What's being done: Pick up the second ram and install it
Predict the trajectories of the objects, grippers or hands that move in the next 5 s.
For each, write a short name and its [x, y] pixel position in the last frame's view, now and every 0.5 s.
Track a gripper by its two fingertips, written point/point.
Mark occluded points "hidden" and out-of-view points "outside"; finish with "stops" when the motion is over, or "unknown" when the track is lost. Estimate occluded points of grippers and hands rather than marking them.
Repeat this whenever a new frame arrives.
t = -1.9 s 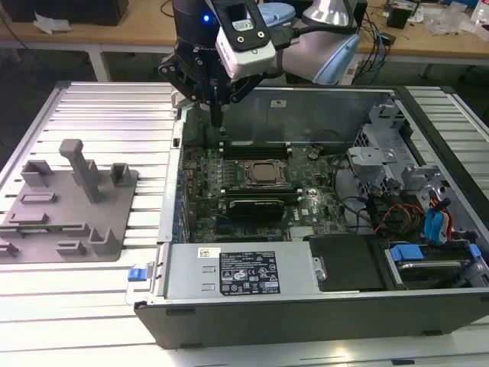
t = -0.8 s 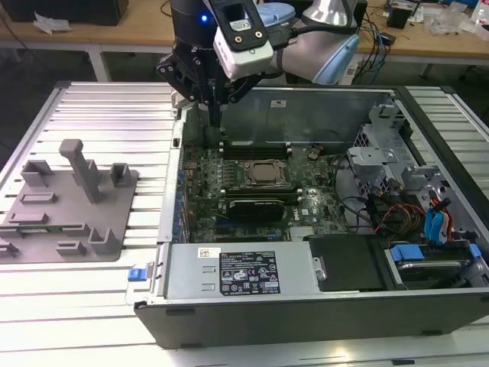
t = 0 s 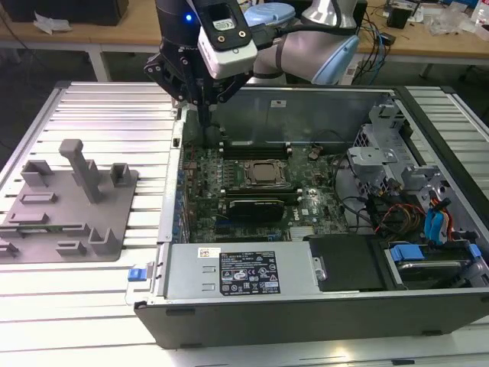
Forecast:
gripper: [205, 134]/[205, 134] [198, 134]/[198, 134] [192, 134]/[192, 134] [188, 134]/[188, 134] [184, 134]/[184, 134] [178, 134]/[178, 134] [172, 134]/[172, 134] [165, 134]/[165, 134] [158, 134]/[158, 134] [150, 134]/[150, 134] [140, 134]/[140, 134]

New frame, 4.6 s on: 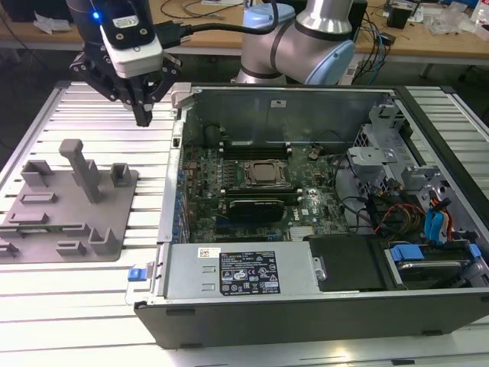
gripper: [148, 134]/[148, 134] [138, 134]/[138, 134] [128, 134]/[128, 134] [121, 134]/[121, 134] [110, 134]/[110, 134] [98, 134]/[98, 134] [83, 134]/[83, 134] [70, 134]/[70, 134] [54, 134]/[54, 134] [32, 134]/[32, 134] [16, 134]/[16, 134]

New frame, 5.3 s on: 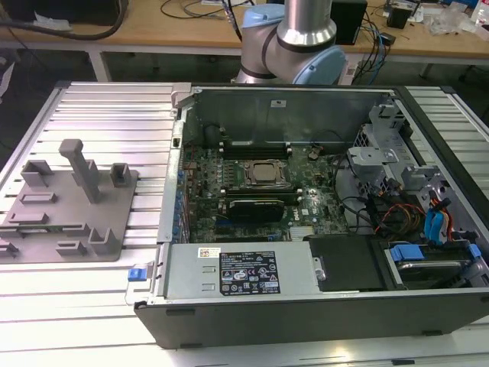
gripper: [8, 134]/[8, 134] [2, 142]/[2, 142] [2, 155]/[2, 155] [5, 165]/[5, 165] [9, 173]/[9, 173] [10, 178]/[10, 178] stops

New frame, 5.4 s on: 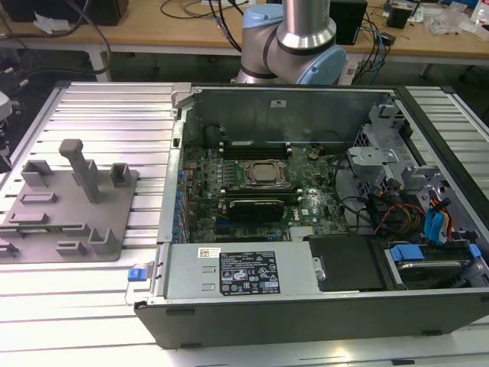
gripper: [8, 178]/[8, 178] [6, 179]/[6, 179] [5, 179]/[5, 179] [5, 180]/[5, 180] [4, 181]/[4, 181] [4, 182]/[4, 182] [7, 186]/[7, 186] [10, 191]/[10, 191] [12, 196]/[12, 196] [13, 198]/[13, 198] [15, 200]/[15, 200]

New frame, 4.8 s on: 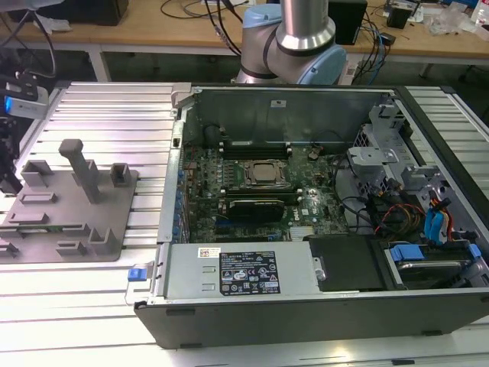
gripper: [14, 199]/[14, 199] [16, 201]/[16, 201] [17, 203]/[17, 203] [18, 204]/[18, 204] [20, 208]/[20, 208] [22, 213]/[22, 213] [22, 217]/[22, 217] [24, 221]/[24, 221] [25, 226]/[25, 226] [27, 229]/[27, 229] [29, 225]/[25, 234]

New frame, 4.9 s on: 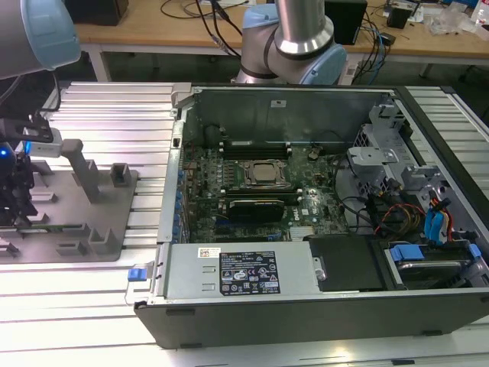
gripper: [29, 225]/[25, 233] [30, 226]/[26, 235] [33, 231]/[30, 240] [34, 231]/[31, 241] [33, 233]/[31, 239] stops

